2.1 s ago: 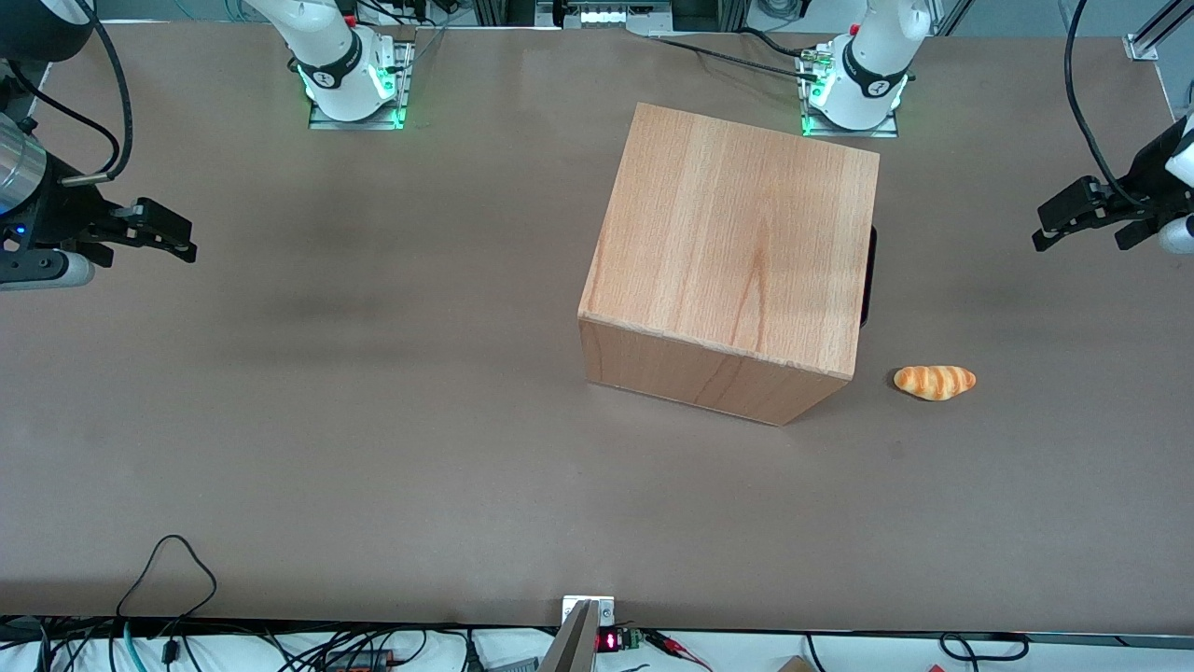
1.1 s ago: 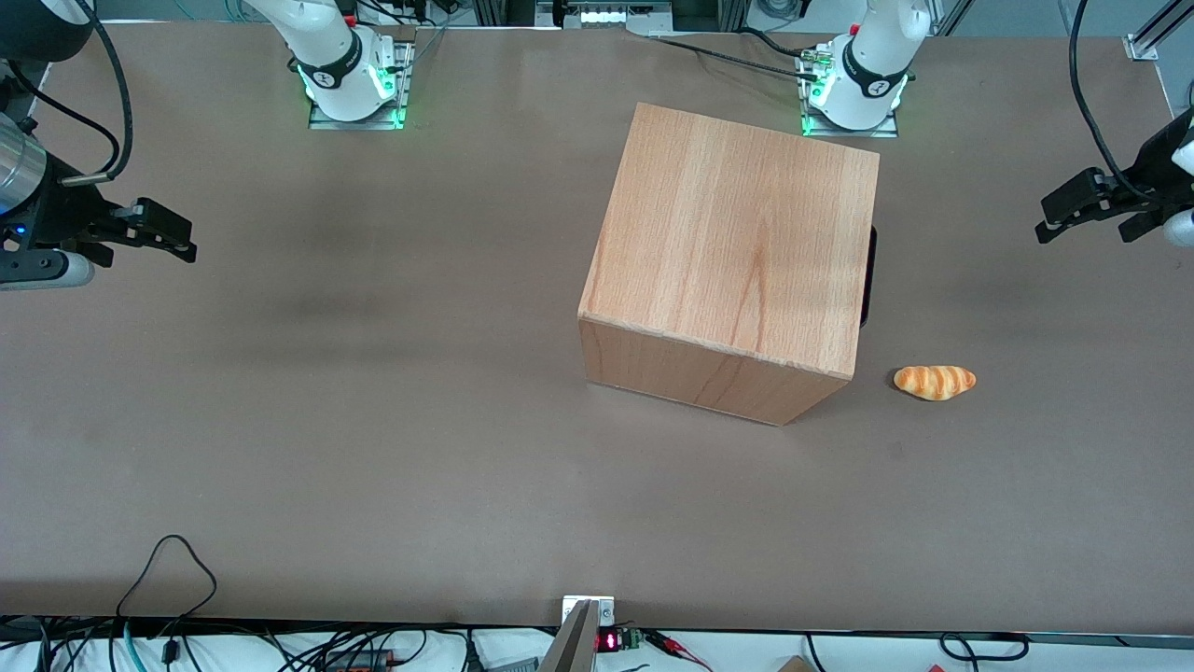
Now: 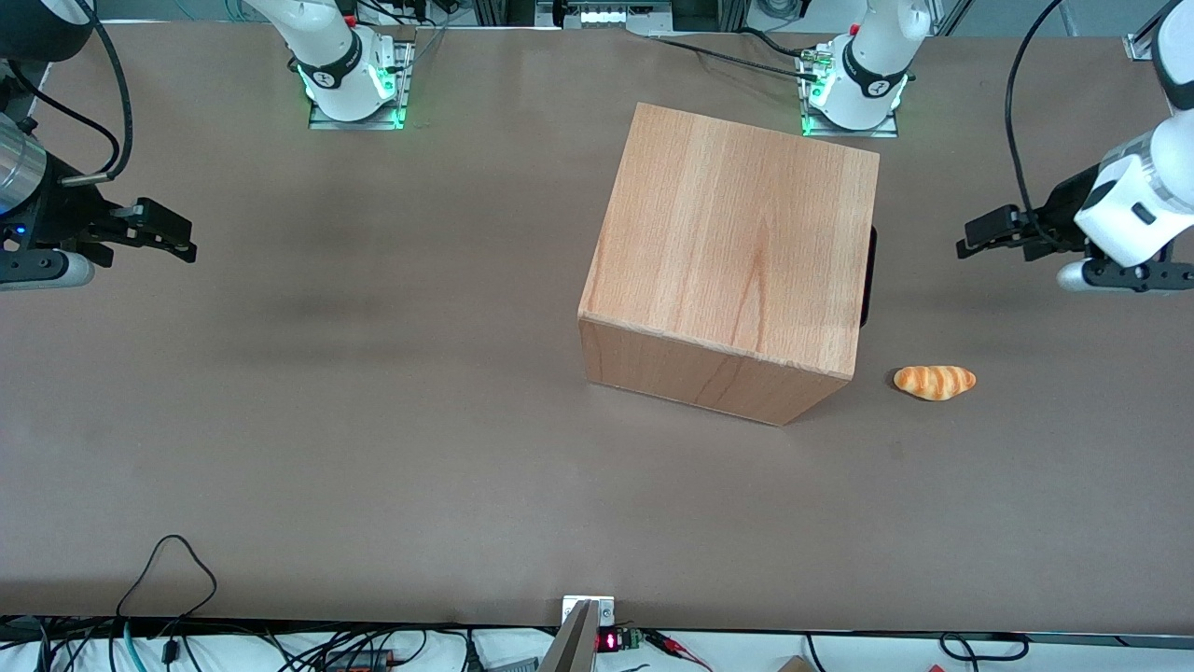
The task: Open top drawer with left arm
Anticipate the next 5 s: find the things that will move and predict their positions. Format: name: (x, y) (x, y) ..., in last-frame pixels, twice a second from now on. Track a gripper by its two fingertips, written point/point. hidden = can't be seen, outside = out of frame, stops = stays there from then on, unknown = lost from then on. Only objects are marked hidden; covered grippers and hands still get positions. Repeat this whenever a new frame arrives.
wooden top drawer with black handle: (784, 271) (784, 271) (784, 271) (784, 271) (784, 271) (784, 271) (784, 271) (785, 271) (790, 271) (801, 273) (815, 275)
right gripper: (959, 252)/(966, 230) (928, 264)/(937, 243) (906, 268)/(916, 248) (885, 272)/(896, 253) (872, 276)/(882, 258) (869, 281)/(878, 263) (866, 285)/(874, 268) (866, 291)/(871, 274) (867, 298)/(871, 282) (874, 303)/(878, 288) (888, 305)/(892, 290)

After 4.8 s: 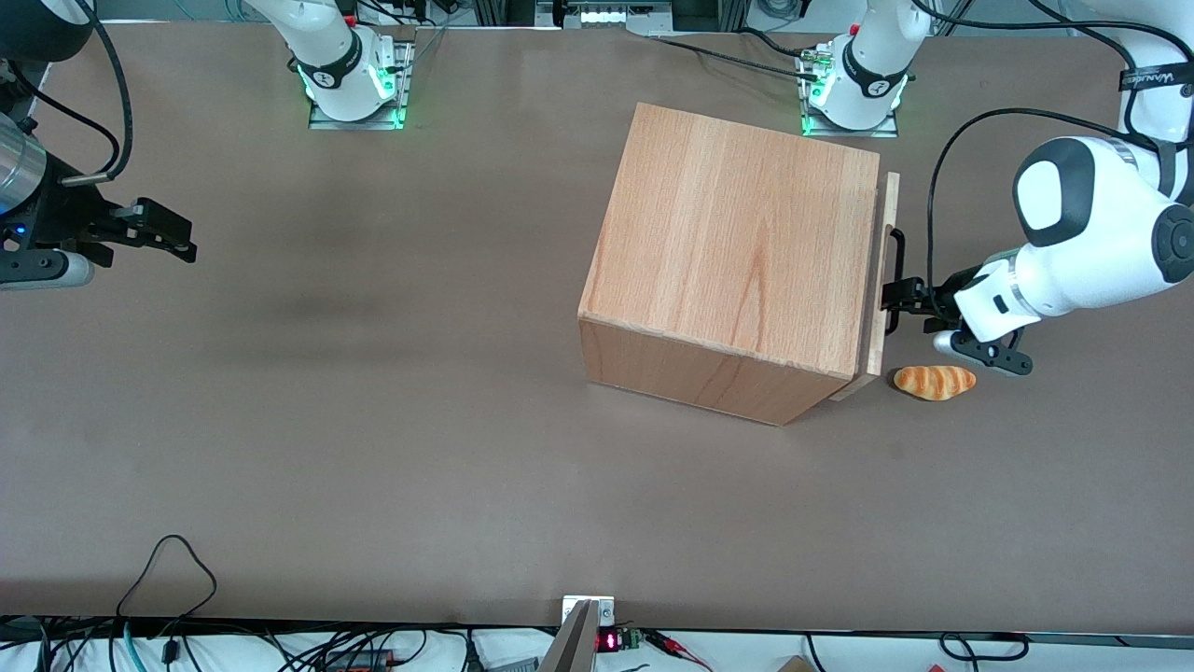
wooden top drawer with black handle: (810, 274) (823, 277) (842, 280) (879, 285) (918, 290) (934, 293) (942, 290) (952, 287) stops
right gripper: (882, 304)/(886, 289) (897, 305)/(901, 291) (918, 308)/(922, 293) (961, 311)/(965, 296) (1007, 313)/(1010, 299) (1025, 315)/(1029, 301) (1033, 311)/(1037, 296) (1044, 311)/(1049, 298) (1050, 315)/(1059, 306) (1070, 297)/(1085, 284) (1097, 245)/(1112, 224)

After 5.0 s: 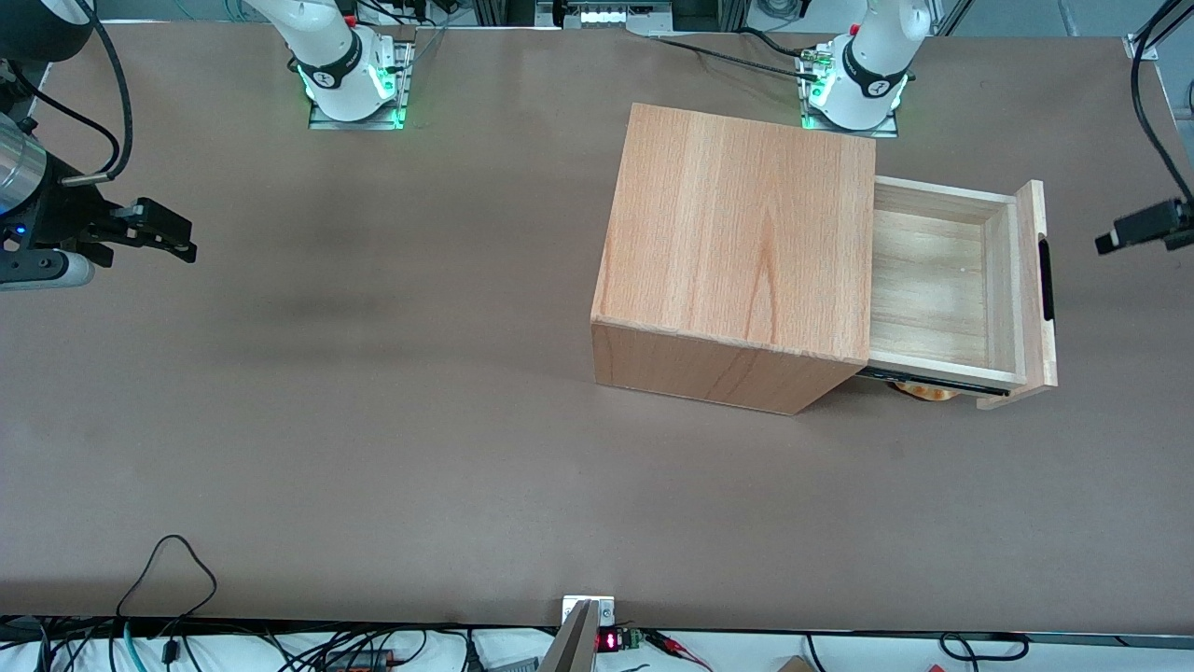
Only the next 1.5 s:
right gripper: (1097, 248)/(1112, 228) (1097, 218)/(1112, 193) (1097, 192)/(1112, 162) (1097, 192)/(1112, 162)

